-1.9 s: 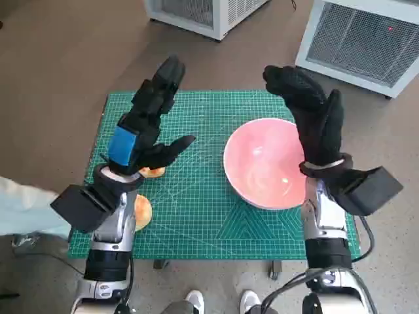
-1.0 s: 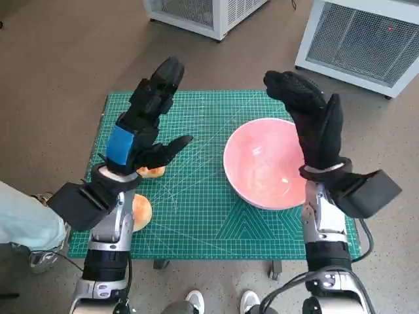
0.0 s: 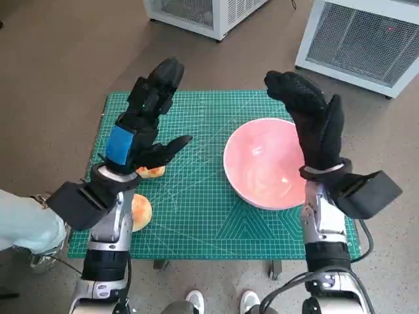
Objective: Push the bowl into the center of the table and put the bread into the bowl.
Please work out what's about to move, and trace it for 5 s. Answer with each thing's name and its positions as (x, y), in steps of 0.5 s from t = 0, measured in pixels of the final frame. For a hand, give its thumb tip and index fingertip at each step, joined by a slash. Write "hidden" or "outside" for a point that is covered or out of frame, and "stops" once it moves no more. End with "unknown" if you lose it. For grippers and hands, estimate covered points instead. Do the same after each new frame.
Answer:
pink bowl: (274, 164) (274, 164) (274, 164) (270, 163) (267, 162) (263, 162) (247, 161) (232, 160) (224, 162) stops
left robot hand: (191, 137)/(174, 60) (191, 137)/(174, 60) (188, 136)/(170, 60) (187, 137)/(169, 60) (187, 137)/(168, 61) (187, 138)/(168, 62) (176, 141)/(155, 67) (173, 143)/(149, 69) (171, 142)/(145, 67) (172, 143)/(147, 69) (174, 139)/(149, 65)
right robot hand: (336, 96)/(268, 74) (364, 99)/(297, 78) (414, 117)/(362, 97) (393, 122)/(348, 105) (373, 127)/(335, 114) (352, 132)/(321, 122) (336, 123)/(305, 114) (322, 114)/(291, 107) (311, 111)/(279, 105) (311, 108)/(280, 103) (333, 85)/(299, 77)

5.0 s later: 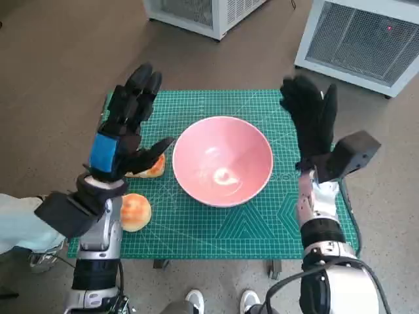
long striped bread roll: (141, 162) (141, 162) (141, 162) (141, 162) (141, 162) (141, 162) (141, 162) (141, 162) hidden (140, 141) (152, 122)
left robot hand: (174, 139)/(149, 65) (179, 135)/(156, 58) (162, 139)/(147, 63) (144, 143)/(137, 69) (126, 147)/(128, 75) (135, 167)/(147, 110) (139, 173)/(156, 126) (141, 175)/(158, 141) (140, 175)/(154, 147) (137, 159)/(155, 130) (147, 139)/(169, 102)
right robot hand: (333, 85)/(299, 77) (350, 73)/(301, 52) (345, 78)/(290, 56) (340, 83)/(278, 60) (335, 88)/(267, 64) (332, 89)/(266, 66) (334, 89)/(268, 66) (337, 91)/(269, 67) (338, 93)/(270, 68) stops

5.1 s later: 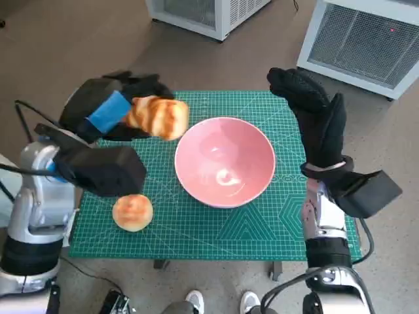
long striped bread roll: (155, 118) (183, 133) (211, 148) (225, 162) (223, 168) (223, 173) stops
left robot hand: (149, 135)/(172, 97) (173, 147)/(200, 114) (198, 159)/(228, 132) (209, 171)/(243, 148) (198, 172)/(240, 130) (159, 179)/(199, 124) (130, 194)/(170, 138) (112, 211)/(153, 155) (110, 231)/(152, 177) (117, 238)/(157, 191) (125, 236)/(160, 198)
right robot hand: (339, 94)/(272, 71) (341, 96)/(273, 73) (343, 99)/(275, 75) (345, 101)/(277, 78) (345, 103)/(278, 80) (342, 102)/(276, 79) (341, 100)/(274, 77) (338, 98)/(271, 77) (333, 99)/(267, 79) stops

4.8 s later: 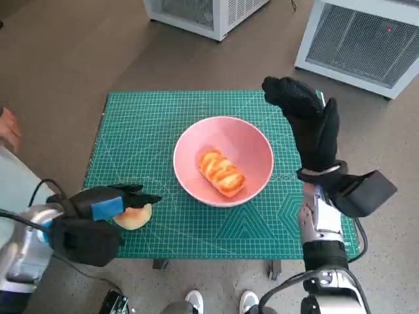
round bread bun: (132, 212) (132, 207) (132, 202) (154, 184) (181, 161) (208, 139) (221, 144) (227, 156) (230, 164) (236, 164) (239, 163)
left robot hand: (123, 240)/(161, 198) (128, 231)/(159, 199) (132, 222)/(157, 199) (154, 203)/(180, 182) (180, 181)/(208, 160) (207, 160)/(237, 138) (219, 165)/(250, 142) (223, 174)/(257, 143) (220, 172)/(253, 122) (215, 158)/(233, 92) (211, 145)/(208, 70)
right robot hand: (332, 99)/(266, 79) (333, 98)/(268, 79) (335, 98)/(269, 78) (336, 98)/(270, 78) (337, 99)/(270, 79) (338, 99)/(271, 79) (341, 101)/(274, 80) (345, 103)/(278, 81) (347, 102)/(280, 80) (348, 99)/(279, 76) (348, 92)/(277, 69)

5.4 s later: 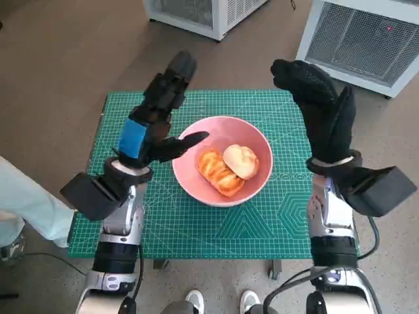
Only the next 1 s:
left robot hand: (208, 134)/(188, 53) (201, 133)/(173, 49) (199, 134)/(170, 50)

